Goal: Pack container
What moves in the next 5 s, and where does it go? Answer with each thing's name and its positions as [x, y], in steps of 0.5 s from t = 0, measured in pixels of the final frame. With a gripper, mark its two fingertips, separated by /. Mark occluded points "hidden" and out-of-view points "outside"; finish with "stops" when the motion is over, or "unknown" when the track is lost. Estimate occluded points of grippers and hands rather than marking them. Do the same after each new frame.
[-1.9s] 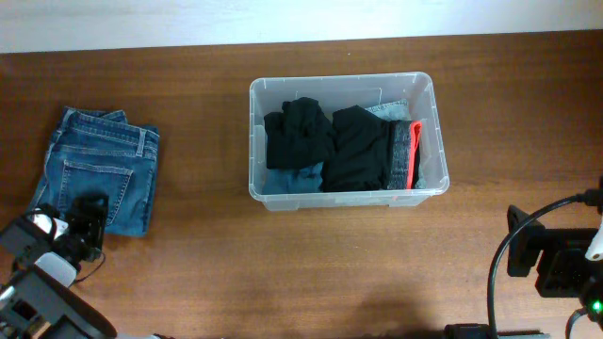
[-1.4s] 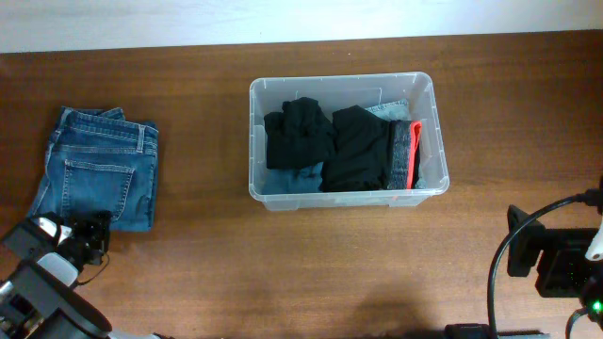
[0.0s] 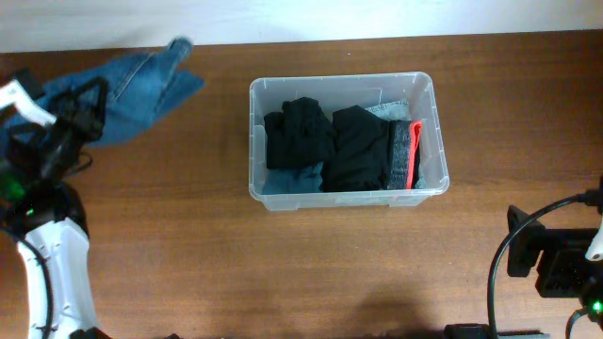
folded blue jeans: [106, 100] [187, 68] [286, 52] [371, 63] [397, 78] [412, 87] [405, 98] [392, 105] [380, 109] [370, 114] [355, 121]
robot's left gripper: [100, 82]/[103, 81] [158, 32]/[162, 35] [281, 30]/[283, 34] [365, 43]/[365, 48] [398, 67]/[397, 73] [406, 76]/[405, 82] [398, 89]/[397, 95] [363, 86]/[362, 89] [355, 92]/[355, 94] [331, 91]/[331, 91] [308, 115]/[311, 115]

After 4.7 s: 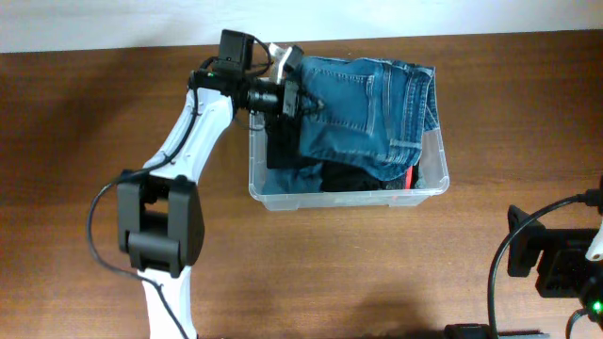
folded blue jeans: [366, 116] [349, 125] [343, 130] [338, 134] [335, 136] stops
robot's left gripper: [319, 105]/[322, 104] [299, 125]/[303, 126] [282, 140]/[293, 143] [260, 113]/[300, 120] [295, 96]/[298, 97] [290, 119]/[292, 120] [289, 119]/[290, 119] [339, 86]/[339, 86] [374, 129]/[374, 129] [374, 150]/[374, 150] [333, 116]/[333, 116]

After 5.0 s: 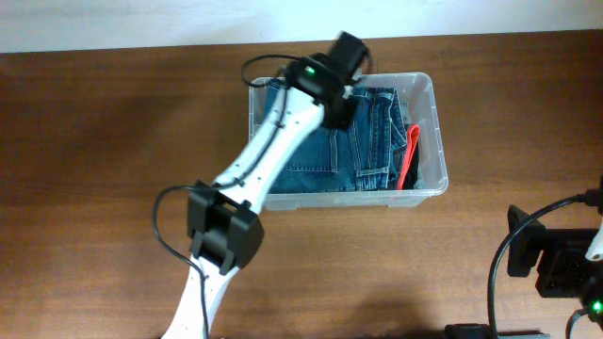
robot's left gripper: [333, 116]/[333, 116] [295, 93]/[295, 93] [282, 98]/[282, 98] [281, 100]/[281, 100] [276, 86]/[278, 86] [172, 73]/[206, 69] [111, 94]/[176, 79] stops
robot's right gripper: [513, 210]/[595, 209] [513, 210]/[595, 209] [513, 210]/[595, 209] [513, 210]/[595, 209] [513, 210]/[595, 209] [513, 210]/[595, 209] [513, 210]/[595, 209] [513, 210]/[595, 209] [514, 210]/[597, 209] [510, 204]/[592, 202] [433, 203]/[491, 189]

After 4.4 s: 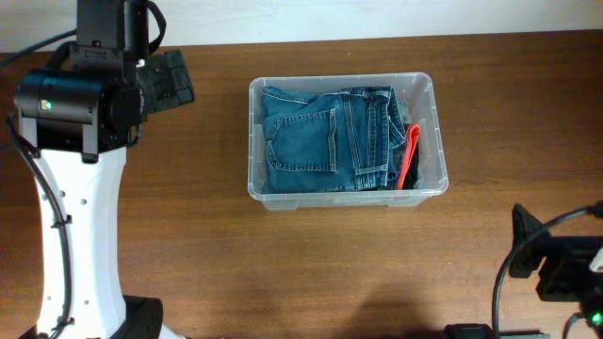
robot's left gripper: [110, 96]/[175, 81] [110, 96]/[175, 81] [110, 96]/[175, 81] [110, 96]/[175, 81] [110, 96]/[175, 81] [110, 96]/[175, 81] [110, 96]/[175, 81] [110, 96]/[175, 81] [107, 96]/[173, 81] [10, 219]/[97, 191] outside
robot's right gripper: [517, 207]/[601, 206] [442, 204]/[503, 191] [423, 198]/[479, 182] [424, 199]/[479, 186] [420, 200]/[473, 188] [414, 207]/[463, 197] stops

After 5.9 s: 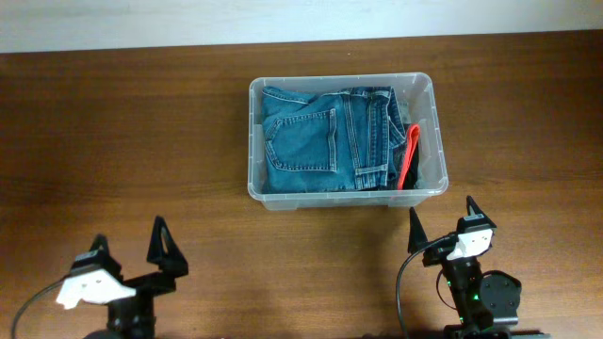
robot's left gripper: [104, 234]/[160, 218] [123, 207]/[177, 199] [128, 211]/[182, 204] [142, 218]/[195, 214] stops

